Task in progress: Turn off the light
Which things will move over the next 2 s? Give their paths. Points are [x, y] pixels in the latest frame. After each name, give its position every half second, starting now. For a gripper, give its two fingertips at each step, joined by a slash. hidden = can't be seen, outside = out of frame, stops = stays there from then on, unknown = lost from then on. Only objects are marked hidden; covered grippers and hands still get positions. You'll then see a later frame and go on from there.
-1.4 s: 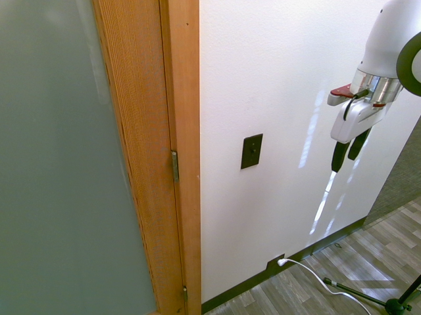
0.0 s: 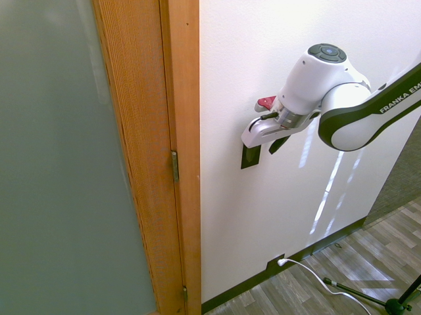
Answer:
robot gripper: [250, 161]/[271, 154] [246, 158]/[263, 152] [252, 157]/[259, 153] [253, 157]/[256, 156] [252, 163]/[255, 162]

